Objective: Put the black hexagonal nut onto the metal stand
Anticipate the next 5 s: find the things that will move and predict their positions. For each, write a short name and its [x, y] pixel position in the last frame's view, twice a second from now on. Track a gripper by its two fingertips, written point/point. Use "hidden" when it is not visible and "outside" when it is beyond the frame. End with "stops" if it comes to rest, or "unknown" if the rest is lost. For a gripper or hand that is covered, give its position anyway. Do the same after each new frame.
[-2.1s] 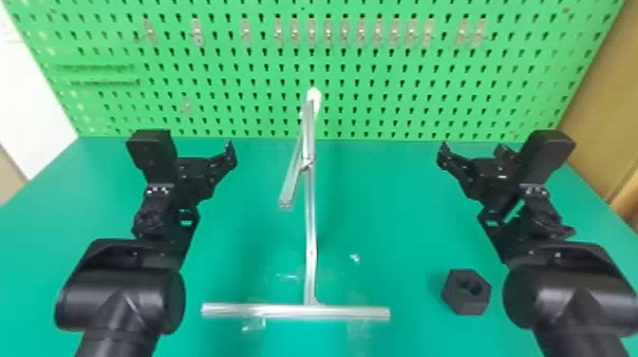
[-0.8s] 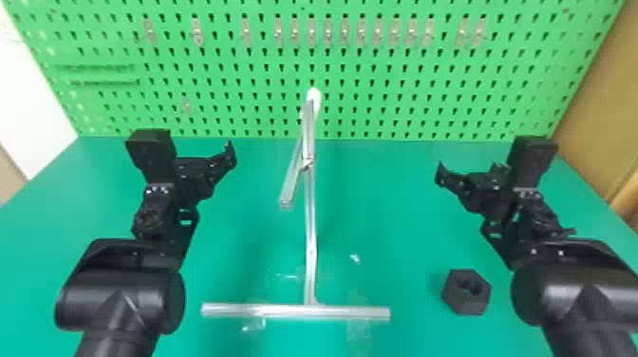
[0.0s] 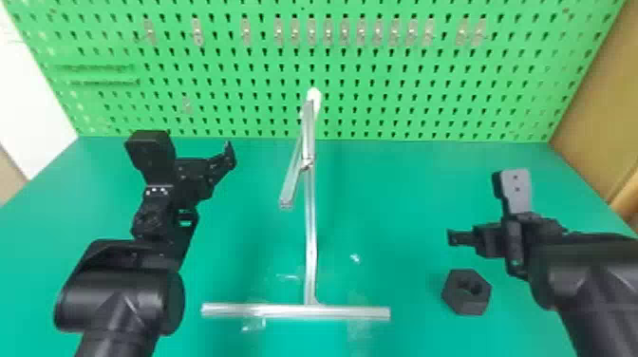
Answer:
black hexagonal nut: [467, 292] [467, 292] [467, 292] [467, 292] [467, 292] [466, 293] [464, 288] [464, 263] [464, 238] [463, 206] [457, 156]
robot's right gripper: [450, 231]/[496, 225] [454, 264]/[498, 260] [461, 269]/[505, 266] [467, 275]/[511, 273] [467, 282]/[509, 281] [465, 279]/[506, 277] [466, 285]/[492, 283] [473, 282]/[488, 281] [476, 255]/[487, 254] [471, 204]/[482, 202] [465, 146]/[476, 141]

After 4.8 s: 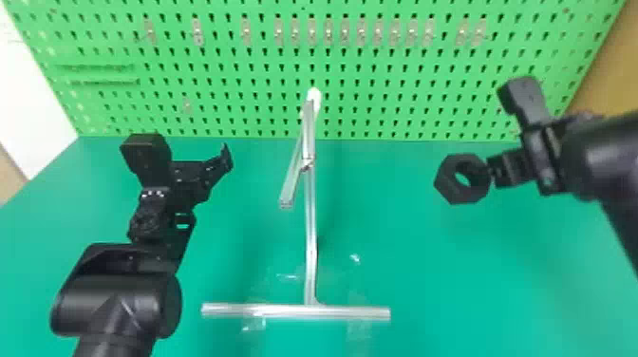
black hexagonal nut: [463, 178] [451, 130] [444, 74] [406, 42] [367, 15] [328, 18] [311, 40] [310, 61] [314, 70] [312, 76] [311, 82]
robot's right gripper: [468, 176]/[479, 173] [453, 127]/[462, 122] [443, 71]/[451, 65] [408, 32]/[416, 25] [368, 6]/outside outside [311, 38]/[319, 30] [311, 57]/[317, 48] [314, 62]/[321, 53] [313, 71]/[319, 62] [309, 81]/[315, 72]

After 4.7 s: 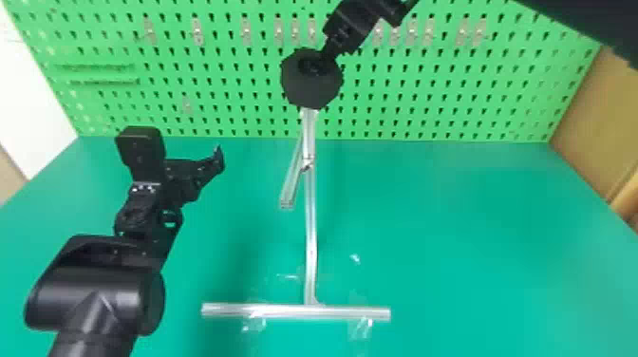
black hexagonal nut: [311, 79] [311, 85] [311, 91] [312, 93] [312, 95] [312, 99] [312, 106] [312, 137] [313, 149] stops
robot's right gripper: [311, 73]/[318, 65] [309, 84]/[315, 76] [309, 87]/[315, 79] [313, 86]/[319, 78] [312, 89]/[317, 81] [312, 93]/[317, 86] [311, 95]/[318, 86] [308, 99]/[324, 80] [309, 100]/[333, 70] [310, 82]/[336, 55] outside

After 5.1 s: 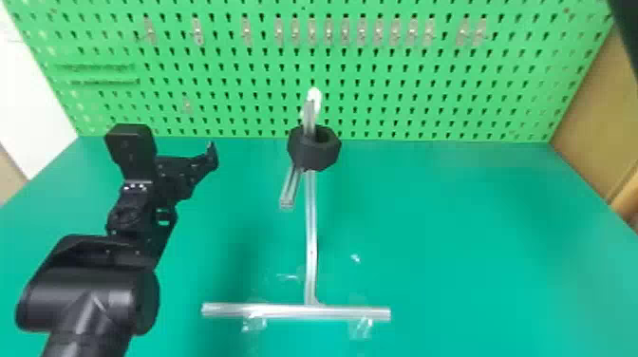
robot's left gripper: [158, 141]/[213, 143] [152, 141]/[207, 142] [151, 141]/[206, 142] [153, 137]/[208, 138] [158, 144]/[211, 143] [165, 148]/[218, 147] [171, 145]/[223, 144] [172, 146]/[224, 145] [173, 146]/[225, 145] [170, 148]/[223, 148] [170, 150]/[223, 150]
robot's right gripper: outside outside [437, 36]/[475, 44] [440, 86]/[487, 92] [445, 121]/[493, 127] [444, 145]/[493, 153] [437, 154]/[486, 160] [437, 157]/[485, 164] [440, 155]/[489, 161] [443, 153]/[494, 157] [445, 153]/[497, 155]

